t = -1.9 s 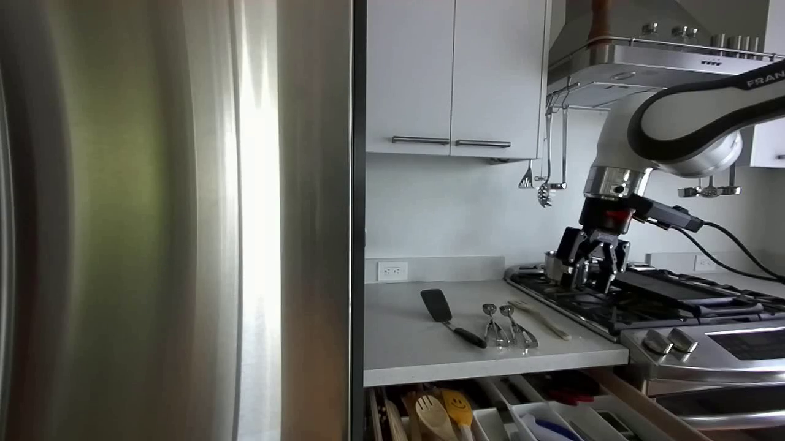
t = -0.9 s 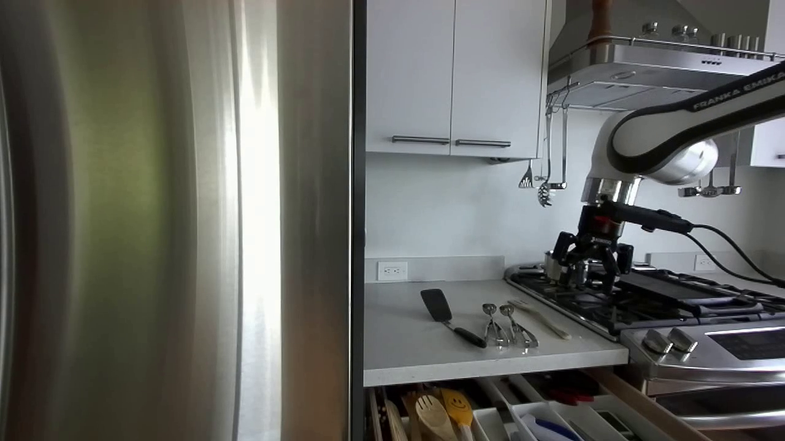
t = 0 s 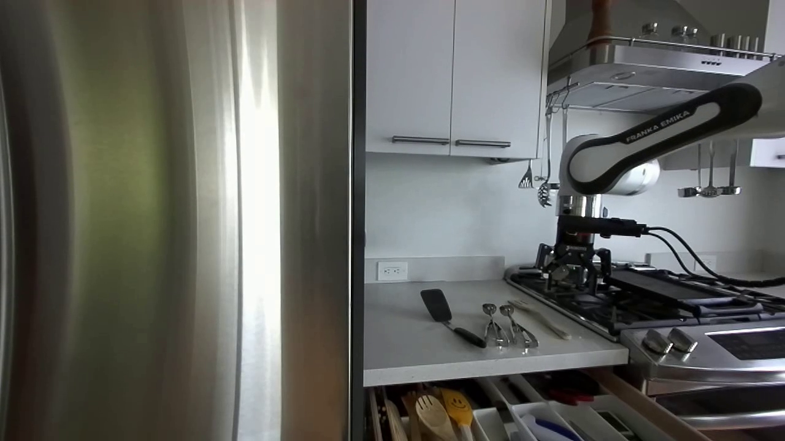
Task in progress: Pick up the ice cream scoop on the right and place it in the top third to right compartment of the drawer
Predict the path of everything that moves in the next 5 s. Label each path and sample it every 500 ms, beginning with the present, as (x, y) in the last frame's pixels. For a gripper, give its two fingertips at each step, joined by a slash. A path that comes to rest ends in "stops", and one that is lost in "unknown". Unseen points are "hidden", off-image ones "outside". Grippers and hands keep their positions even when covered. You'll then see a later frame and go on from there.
gripper: (591, 293)/(550, 290) (583, 295)/(544, 292) (556, 308)/(521, 305) (533, 322)/(515, 320) (526, 328)/(516, 327) (527, 333)/(519, 332) (526, 338)/(519, 337) (528, 340)/(519, 339) (530, 342)/(519, 342) (525, 343)/(523, 343) (532, 330)/(530, 330)

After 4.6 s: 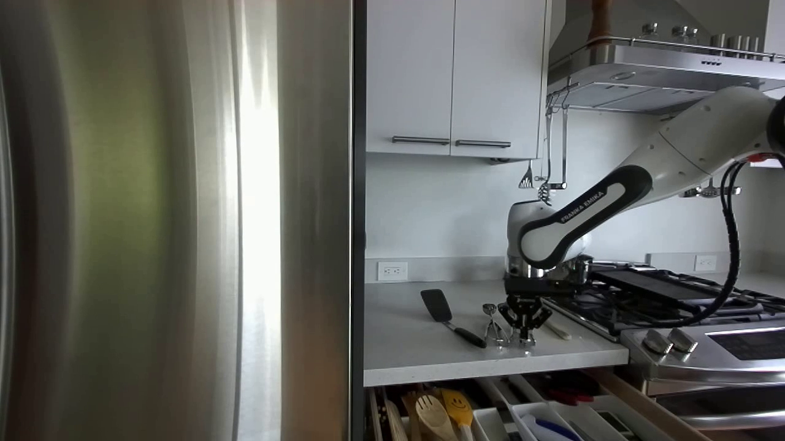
metal ice cream scoop: (519, 327) (533, 331) (547, 334) (572, 356) (586, 382) (575, 395) (563, 403) (553, 395) (541, 393) (532, 391) (527, 392)
gripper: (524, 342)/(523, 341) (535, 330)/(533, 329) (554, 336)/(552, 336) (599, 362)/(596, 362) (619, 392)/(616, 392) (598, 414)/(596, 414) (578, 417)/(576, 417) (565, 408)/(563, 408) (546, 403)/(544, 404) (539, 400)/(537, 401) (534, 400)/(533, 400)

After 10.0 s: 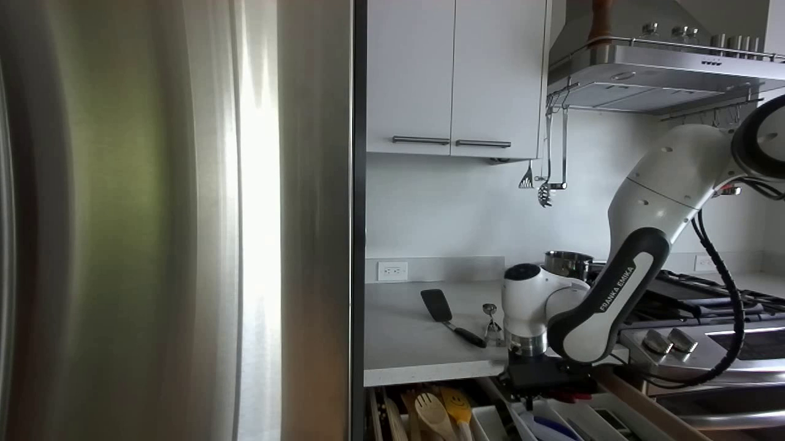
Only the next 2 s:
gripper: (528, 406)/(527, 406) (528, 396)/(527, 396) (529, 408)/(528, 408) (553, 424)/(551, 425) (585, 356)/(559, 357)

